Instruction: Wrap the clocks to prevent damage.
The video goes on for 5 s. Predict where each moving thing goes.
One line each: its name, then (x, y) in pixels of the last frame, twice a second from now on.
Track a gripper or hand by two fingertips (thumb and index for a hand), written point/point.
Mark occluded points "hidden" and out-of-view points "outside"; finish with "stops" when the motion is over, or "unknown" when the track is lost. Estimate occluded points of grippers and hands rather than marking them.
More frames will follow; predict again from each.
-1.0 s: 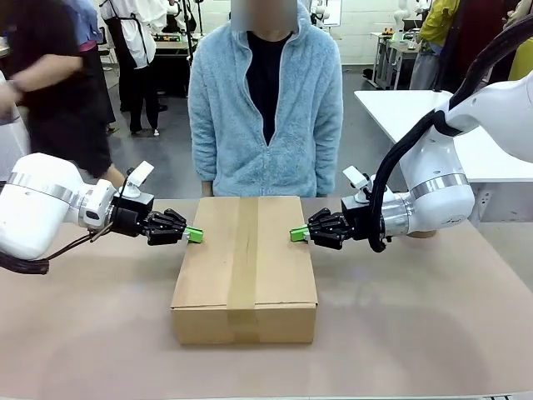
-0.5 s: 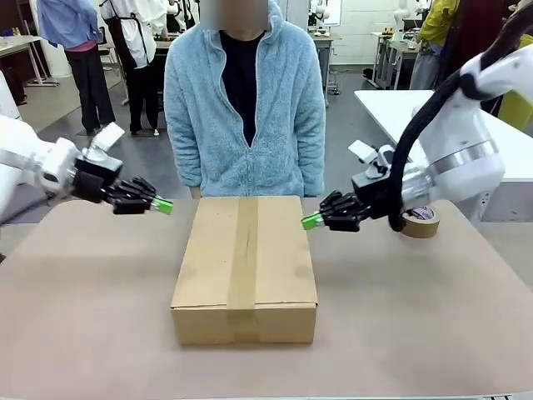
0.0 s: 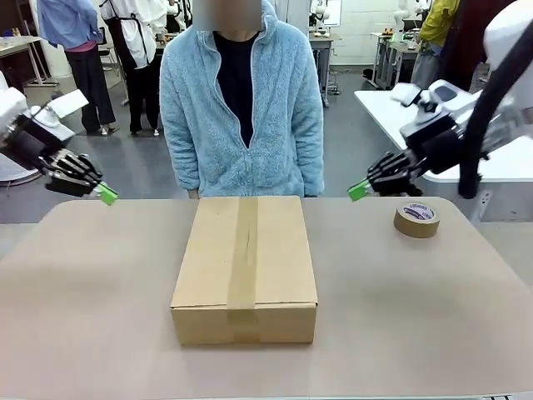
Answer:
taped cardboard box: (245, 270) (245, 270) (245, 270) (245, 270) (245, 267) (240, 223) (306, 177) (376, 133) (403, 132) (430, 130) (454, 130)
hand on the left: outside outside (219, 189)/(213, 193) (198, 191)/(187, 219) (202, 197)/(187, 223) (212, 162)/(192, 186) (248, 138)/(243, 161) (320, 116)/(327, 136) (359, 118)/(368, 136) (399, 120)/(408, 136) (434, 122)/(444, 137)
hand on the right: outside outside (302, 182)/(308, 187) (306, 190)/(311, 225) (292, 195)/(308, 223) (293, 166)/(303, 196) (319, 136)/(331, 152) (357, 104)/(366, 115) (370, 104)/(379, 115) (382, 103)/(392, 114) (401, 102)/(410, 113)
robot's left gripper: (110, 202)/(111, 202) (90, 205)/(90, 205) (90, 205)/(90, 205) (91, 205)/(91, 205) (75, 205)/(91, 188) (75, 207)/(90, 192) (68, 208)/(89, 187) (68, 208)/(88, 187) (64, 197)/(84, 182) (38, 158)/(56, 151) (19, 151)/(28, 138)
robot's right gripper: (353, 196)/(353, 196) (363, 187)/(363, 187) (362, 188)/(362, 188) (362, 188)/(362, 188) (366, 178)/(372, 198) (365, 187)/(371, 207) (367, 187)/(376, 212) (367, 187)/(376, 212) (383, 168)/(395, 187) (418, 151)/(433, 160) (422, 150)/(434, 158)

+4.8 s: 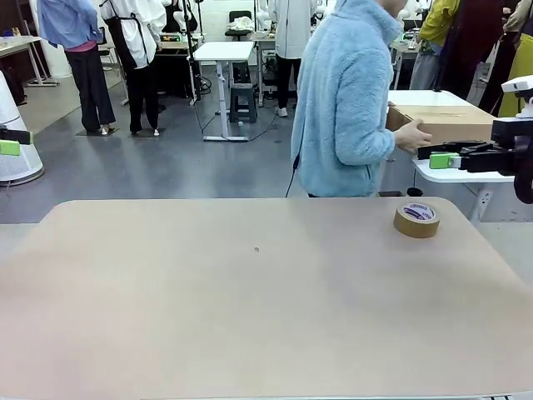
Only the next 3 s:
taped cardboard box: (446, 129) (466, 132) (466, 136) stops
hand on the left: (422, 122)/(432, 137) (452, 122)/(461, 137) (446, 132)/(453, 148) (443, 136)/(450, 151) stops
hand on the right: (390, 102)/(400, 114) (418, 102)/(426, 112) (421, 111)/(426, 122) (417, 115)/(423, 125) stops

